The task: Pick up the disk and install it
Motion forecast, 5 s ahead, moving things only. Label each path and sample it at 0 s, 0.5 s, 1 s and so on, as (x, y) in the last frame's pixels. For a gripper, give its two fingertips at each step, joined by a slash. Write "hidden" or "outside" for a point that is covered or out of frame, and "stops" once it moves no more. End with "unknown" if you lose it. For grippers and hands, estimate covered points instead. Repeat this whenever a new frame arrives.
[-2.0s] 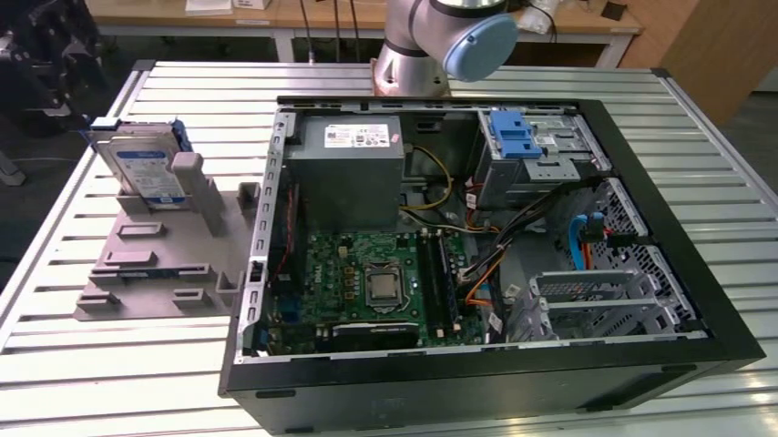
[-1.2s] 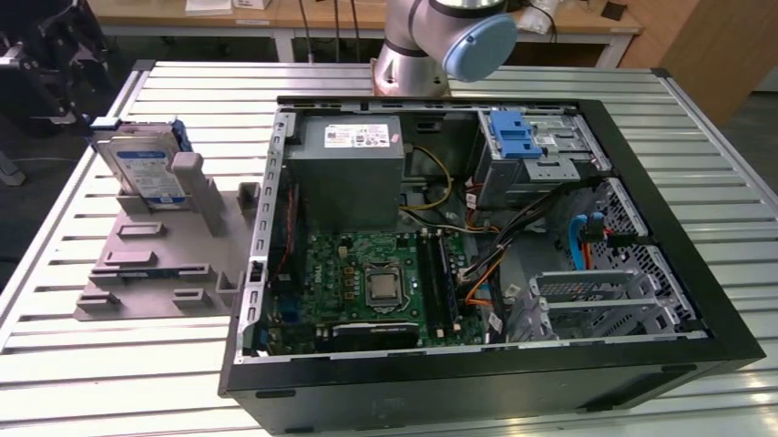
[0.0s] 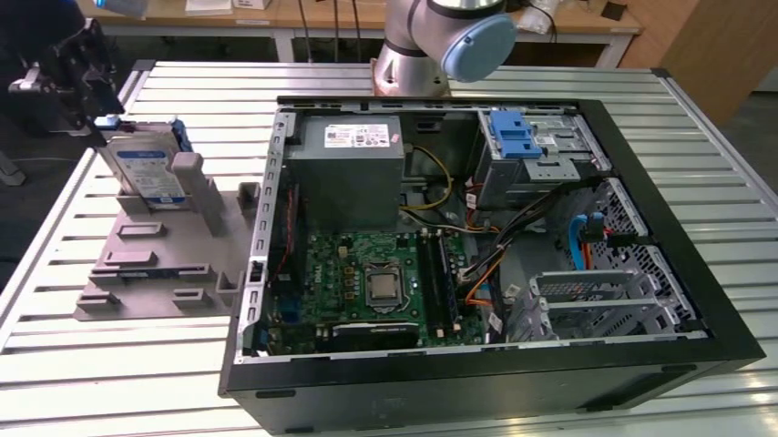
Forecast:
gripper: (118, 111)/(100, 144) (119, 119)/(103, 149) (120, 122)/(107, 148) (120, 123)/(107, 148) (121, 127)/(110, 148) (122, 127)/(111, 148) (123, 128)/(111, 149) stops

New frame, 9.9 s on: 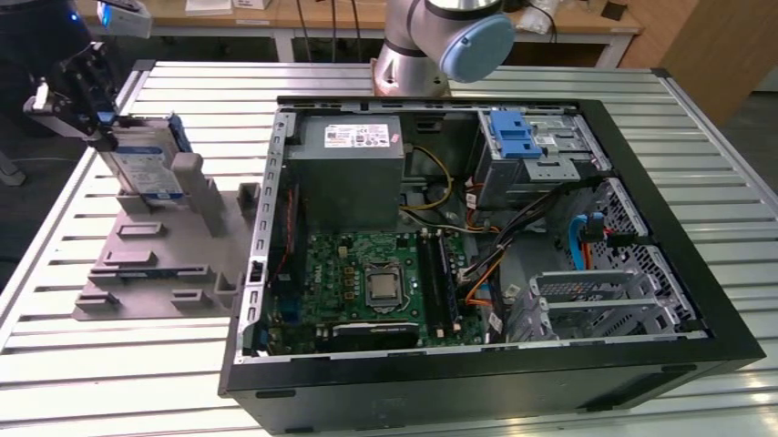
hard disk in blue caddy: (145, 159) (143, 156) (140, 151) (140, 149) (139, 147) (139, 146) (138, 144) (137, 142) stops
gripper: (119, 134)/(111, 148) (117, 129)/(108, 143) (113, 124)/(104, 138) (112, 121)/(103, 136) (112, 121)/(102, 135) (110, 119)/(101, 133) (109, 116)/(100, 130) (108, 114)/(98, 128) (106, 111)/(97, 126) stops

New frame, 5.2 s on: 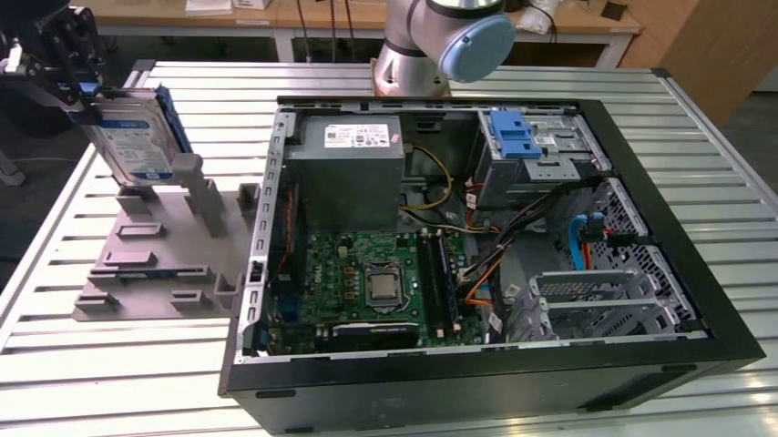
hard disk in blue caddy: (134, 136) (133, 134) (132, 131) (132, 130) (132, 129) (131, 127) (131, 126) (130, 124) stops
gripper: (104, 107)/(95, 121) (103, 104)/(94, 119) (103, 102)/(93, 116) (102, 101)/(92, 115) (101, 100)/(91, 114) (101, 98)/(91, 113) (100, 97)/(90, 111) (99, 94)/(89, 108) (99, 92)/(89, 106) stops

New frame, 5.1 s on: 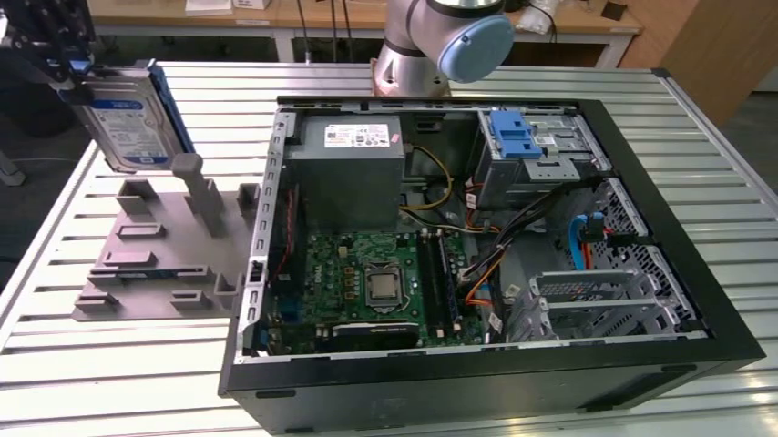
hard disk in blue caddy: (129, 118) (127, 115) (126, 111) (124, 108) (122, 104) (121, 101) (121, 98) (120, 96) stops
gripper: (96, 88)/(86, 102) (95, 85)/(85, 99) (92, 80)/(82, 94) (91, 77)/(80, 91) (88, 73)/(78, 87) (86, 68)/(75, 82) (85, 65)/(74, 79) (84, 63)/(73, 77) (83, 62)/(72, 75) stops

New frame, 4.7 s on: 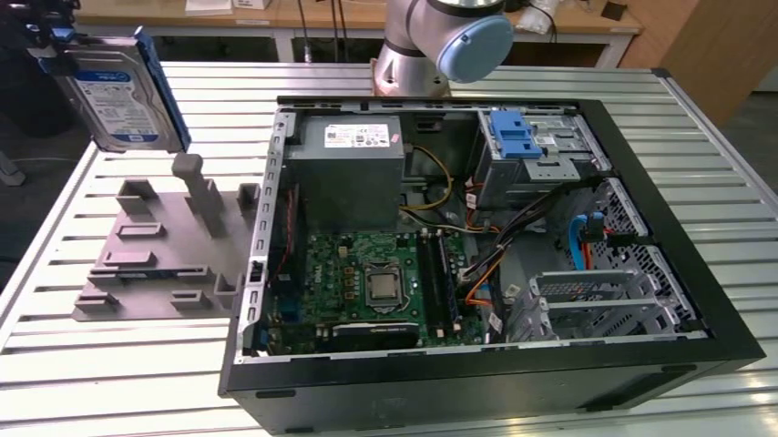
hard disk in blue caddy: (118, 92) (117, 89) (116, 86) (115, 84) (114, 81) (113, 78) (111, 75) (111, 72) (109, 70) (107, 66) (106, 63)
gripper: (81, 59)/(70, 73) (80, 56)/(68, 69) (78, 53)/(66, 66) (76, 49)/(64, 63) (74, 45)/(62, 59) (73, 42)/(60, 55) (71, 39)/(59, 52) (70, 35)/(57, 48) (68, 32)/(55, 45) (66, 28)/(53, 41) (65, 25)/(52, 38)

